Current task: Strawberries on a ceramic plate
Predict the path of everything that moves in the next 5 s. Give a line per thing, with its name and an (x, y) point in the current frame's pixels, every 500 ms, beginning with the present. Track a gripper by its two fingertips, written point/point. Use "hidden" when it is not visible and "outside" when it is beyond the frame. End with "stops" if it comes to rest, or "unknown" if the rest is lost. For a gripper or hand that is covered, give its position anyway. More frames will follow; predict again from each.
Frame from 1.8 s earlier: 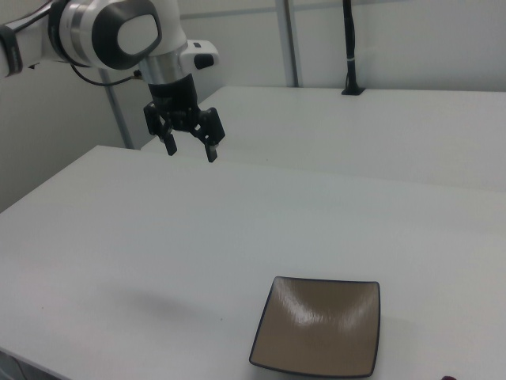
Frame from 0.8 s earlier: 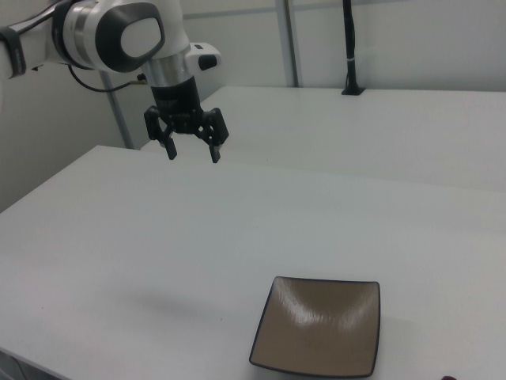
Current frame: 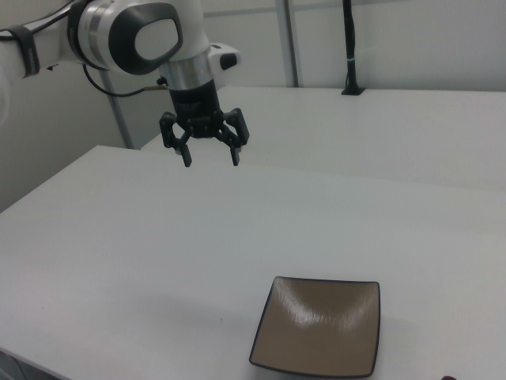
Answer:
gripper: (235, 163)/(191, 165) (251, 168)/(206, 167) (299, 177)/(253, 175) (347, 207)/(297, 205) (381, 246)/(329, 246) (418, 283)/(365, 287) (437, 322)/(399, 330) (445, 347)/(415, 356) (463, 369)/outside (469, 378)/outside outside

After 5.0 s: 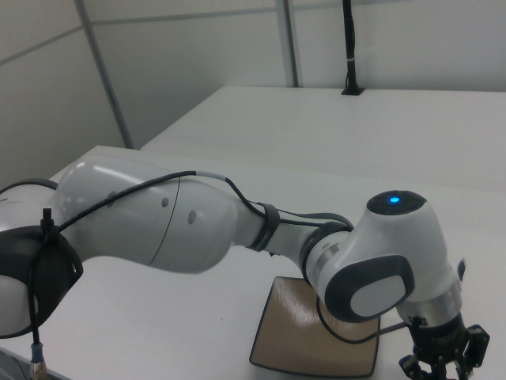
red strawberry: (449, 378) (450, 378) (450, 378) (448, 372) (445, 362) (442, 352) (400, 311) (350, 267) (318, 272) (296, 280) (305, 303)
gripper: outside outside outside outside outside (456, 360)/(440, 366) (428, 310)/(413, 317) (358, 265)/(343, 269) (312, 255)/(297, 256) (301, 284)/(287, 283) (316, 312)/(301, 311)

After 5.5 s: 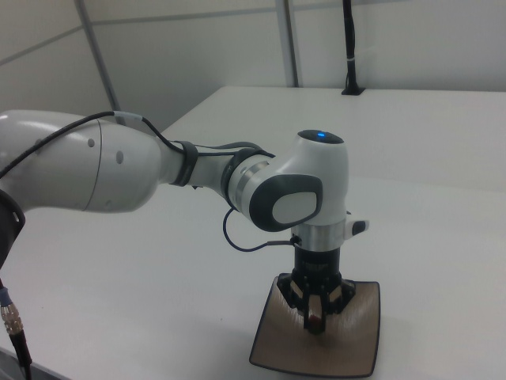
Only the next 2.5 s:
gripper: (323, 327)/(309, 326) (333, 328)/(302, 324) (332, 253)/(285, 248) (277, 180)/(233, 173) (215, 149)/(176, 141) (190, 147)/(153, 141)

